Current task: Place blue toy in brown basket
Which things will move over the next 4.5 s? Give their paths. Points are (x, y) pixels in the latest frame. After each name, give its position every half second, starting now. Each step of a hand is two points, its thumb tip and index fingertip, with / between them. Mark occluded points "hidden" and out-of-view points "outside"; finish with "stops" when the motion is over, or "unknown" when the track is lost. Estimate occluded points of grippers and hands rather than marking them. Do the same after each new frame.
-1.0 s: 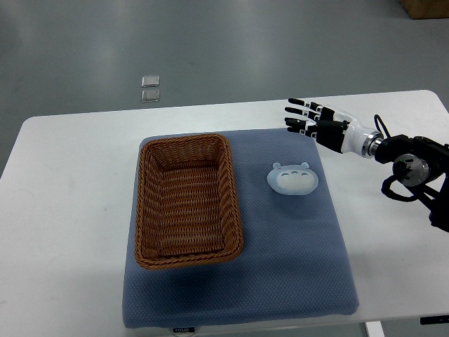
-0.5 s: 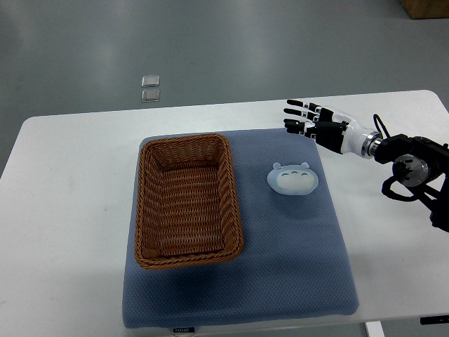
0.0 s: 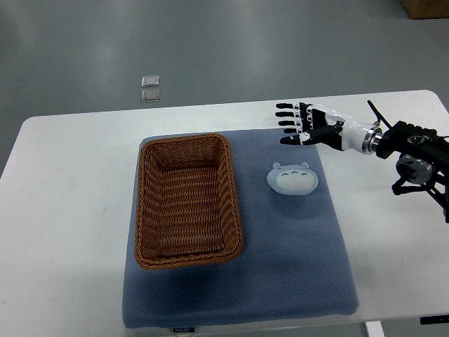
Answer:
light blue plush toy: (293, 180) (293, 180) (293, 180) (285, 176) (265, 168) (245, 160) (196, 162) (177, 169) (171, 183) (172, 187)
white and black robot hand: (281, 141)/(276, 106) (297, 169)/(274, 130) (295, 190)/(268, 154) (284, 197)/(258, 167) (260, 185)/(240, 160) (237, 173)/(222, 154) (186, 174)/(173, 157) (169, 179)/(154, 151) (177, 163)/(158, 110) (222, 131)/(221, 92)

